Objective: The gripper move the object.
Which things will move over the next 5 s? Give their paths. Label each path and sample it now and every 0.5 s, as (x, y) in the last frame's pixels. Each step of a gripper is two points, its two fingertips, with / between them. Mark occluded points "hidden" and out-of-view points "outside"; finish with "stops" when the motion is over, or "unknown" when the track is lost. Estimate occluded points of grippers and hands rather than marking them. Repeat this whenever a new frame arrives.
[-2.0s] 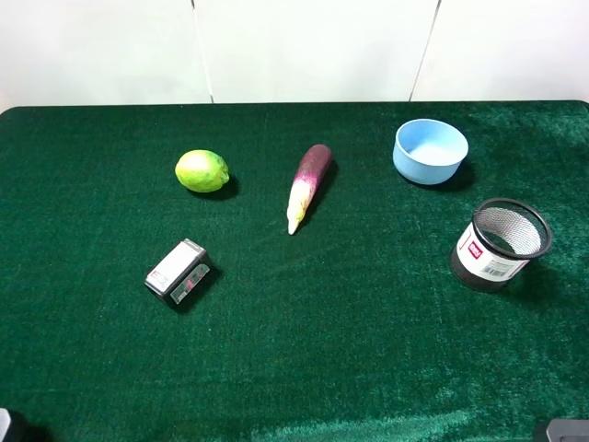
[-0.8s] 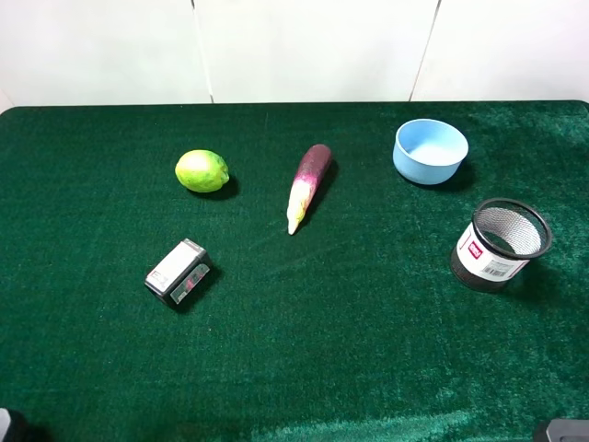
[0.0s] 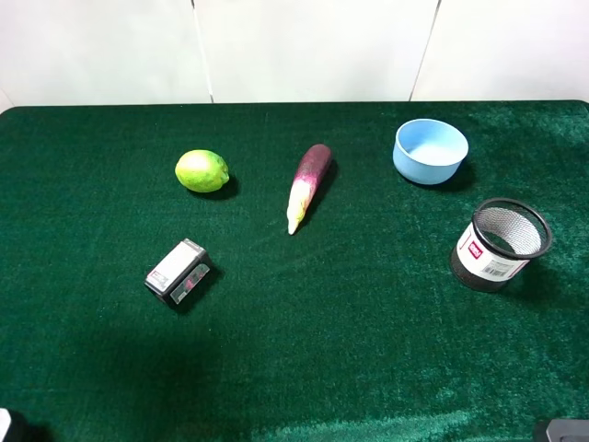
black robot gripper: outside (0, 159)/(48, 114) (28, 141)/(120, 108) (98, 124)/(180, 92) (137, 156)/(203, 112) (170, 174)/(217, 122) (190, 181)/(228, 131) (191, 193)/(226, 146) (188, 198)/(222, 152) (186, 198)/(220, 154) (185, 192)/(216, 151)

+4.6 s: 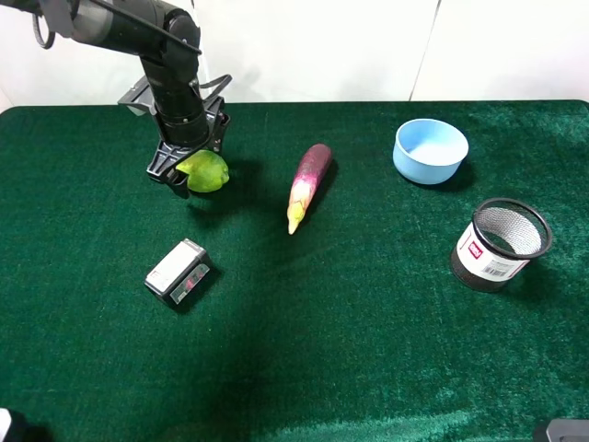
green lime: (202, 171) (200, 166) (197, 161) (194, 156) (188, 139) (192, 141) (217, 144) (256, 174) (241, 214) (204, 257) (204, 280)
black robot gripper: (187, 198)/(219, 155) (185, 190)/(216, 150) (183, 183)/(212, 145) (181, 175)/(209, 140) (169, 158)/(206, 125) (167, 156)/(219, 134) (185, 154)/(247, 144) (223, 176)/(290, 178) (210, 209)/(274, 223) (176, 247)/(235, 270) (178, 270)/(233, 292)

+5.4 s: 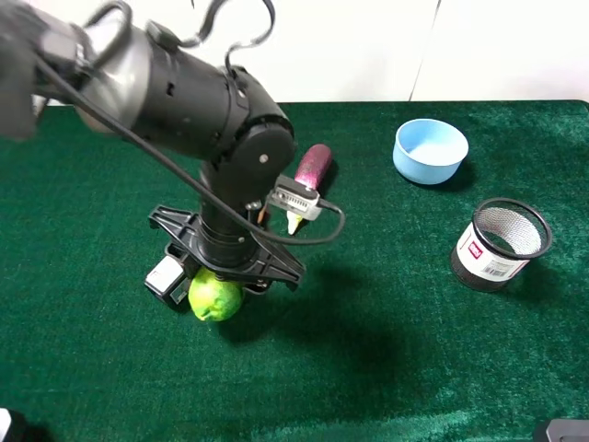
green lime: (216, 290) (233, 289) (242, 291) stops
black robot gripper: (192, 280)/(244, 298) (210, 281)/(259, 297) (218, 282)/(268, 298) (216, 275)/(276, 297) (214, 267)/(284, 295) (213, 263)/(288, 295) outside outside outside outside outside

